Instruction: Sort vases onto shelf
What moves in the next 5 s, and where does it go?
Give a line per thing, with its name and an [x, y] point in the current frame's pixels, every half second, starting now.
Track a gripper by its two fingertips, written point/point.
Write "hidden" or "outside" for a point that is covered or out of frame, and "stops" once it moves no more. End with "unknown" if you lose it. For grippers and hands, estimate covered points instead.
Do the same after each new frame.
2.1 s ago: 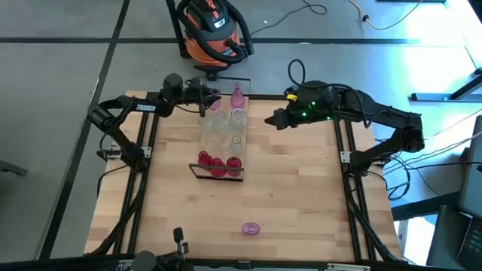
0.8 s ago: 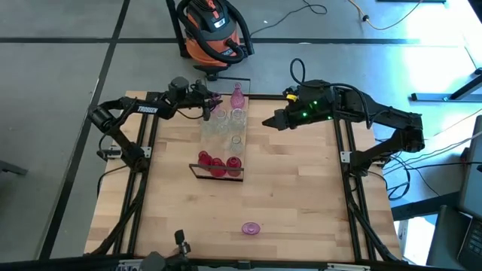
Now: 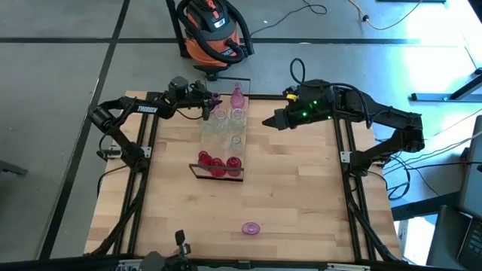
robot's left gripper: [221, 96]/[223, 101] [221, 95]/[223, 101] [221, 93]/[223, 100] [220, 91]/[223, 97] [220, 88]/[223, 94] [214, 86]/[215, 87] [211, 102]/[211, 102] [216, 105]/[216, 105] [215, 101]/[215, 101] [211, 98]/[211, 98] [216, 99]/[216, 99]
robot's right gripper: [263, 123]/[266, 122] [263, 123]/[266, 122] [263, 123]/[266, 122] [262, 126]/[265, 126] [261, 128]/[265, 127] [261, 131]/[265, 130] [262, 128]/[265, 127] [262, 128]/[265, 126] [261, 129]/[265, 128] [260, 129]/[264, 128] [259, 132]/[262, 131]

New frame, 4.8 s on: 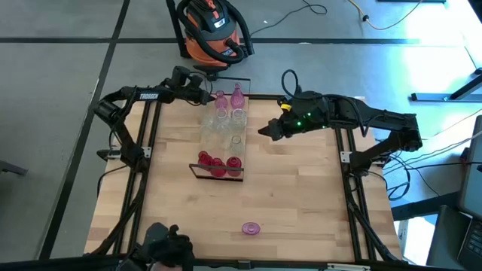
robot's left gripper: [216, 99]/[216, 99] [215, 103]/[215, 103] [216, 105]/[216, 105] [216, 107]/[216, 107] [218, 102]/[218, 102] [210, 94]/[210, 94] [185, 132]/[185, 132] [178, 163]/[178, 163] [186, 168]/[186, 168] [194, 172]/[194, 172] [197, 174]/[197, 174]
robot's right gripper: [259, 132]/[262, 131] [259, 132]/[262, 131] [259, 132]/[262, 131] [259, 132]/[262, 131] [259, 132]/[262, 131] [259, 132]/[262, 131] [259, 129]/[263, 126] [263, 132]/[266, 129] [263, 135]/[266, 131] [263, 137]/[266, 134] [265, 140]/[267, 136]

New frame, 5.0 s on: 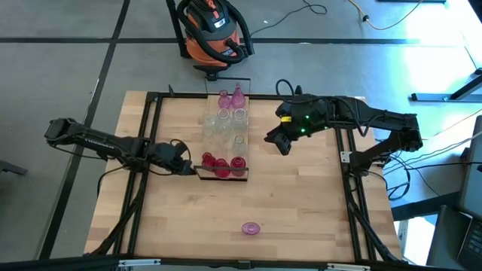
oval pink glass vase: [251, 228] [251, 228] [251, 228] [251, 228] [251, 228] [243, 229] [230, 230] [222, 230] stops
robot's left gripper: [197, 174]/[197, 174] [198, 174]/[198, 174] [188, 200]/[188, 200] [192, 228]/[192, 228] [194, 239]/[194, 239] [184, 241]/[184, 241] [194, 229]/[194, 229] [203, 228]/[203, 229] [220, 228]/[215, 240] [226, 222]/[222, 234] [227, 224]/[222, 236]
robot's right gripper: [265, 140]/[267, 136] [266, 142]/[268, 138] [294, 186]/[295, 180] [281, 206]/[281, 202] [275, 210]/[277, 208] [260, 231]/[260, 231] [234, 231]/[234, 231] [230, 228]/[230, 228] [246, 233]/[246, 233] [273, 215]/[273, 215] [277, 214]/[277, 214]

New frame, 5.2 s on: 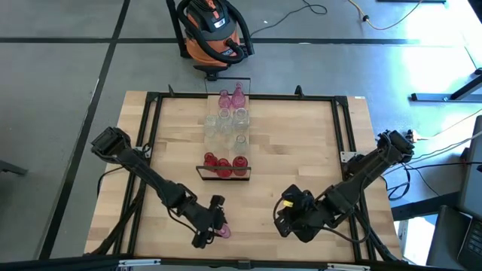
oval pink glass vase: [222, 230] [224, 230] [226, 228] [220, 216] [214, 216] [224, 198] [216, 148] [198, 107] [199, 95] [203, 94] [205, 93]
robot's left gripper: [227, 224]/[222, 235] [229, 225]/[224, 237] [228, 224]/[226, 232] [224, 213]/[224, 220] [214, 208]/[216, 216] [221, 194]/[224, 200] [211, 140]/[216, 145] [189, 91]/[194, 96] [195, 88]/[199, 92] [205, 86]/[209, 89] [203, 83]/[208, 85]
robot's right gripper: [278, 213]/[278, 213] [278, 213]/[278, 213] [280, 212]/[280, 212] [283, 208]/[283, 208] [281, 196]/[281, 196] [289, 189]/[289, 189] [289, 186]/[289, 186] [280, 166]/[280, 166] [269, 156]/[269, 156] stops

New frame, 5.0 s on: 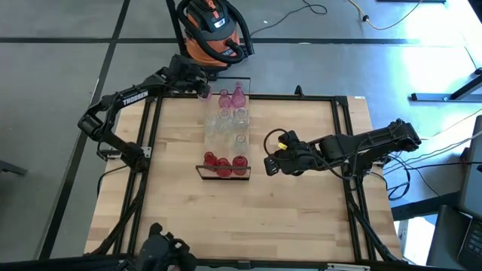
oval pink glass vase: [205, 93] [212, 99] [212, 102] stops
robot's left gripper: [203, 83]/[208, 85] [209, 87]/[214, 90] [206, 95]/[211, 97] [207, 92]/[213, 93] [208, 92]/[215, 93] [206, 90]/[212, 92] [205, 105]/[205, 105] [208, 108]/[208, 108] [210, 109]/[210, 109] [212, 107]/[212, 107] [211, 104]/[211, 104]

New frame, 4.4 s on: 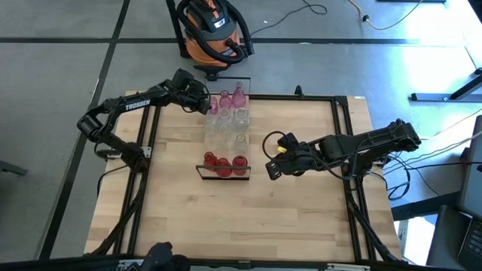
robot's left gripper: [212, 108]/[212, 108] [210, 103]/[210, 103] [212, 98]/[212, 98] [199, 97]/[199, 97] [176, 112]/[176, 112] [183, 128]/[183, 128] [193, 150]/[193, 150] [196, 155]/[196, 155] stops
robot's right gripper: [272, 160]/[272, 160] [272, 160]/[272, 160] [259, 153]/[259, 153] [289, 111]/[289, 111] [306, 106]/[306, 106] [313, 115]/[313, 115] [291, 140]/[291, 140] [298, 155]/[298, 155] stops

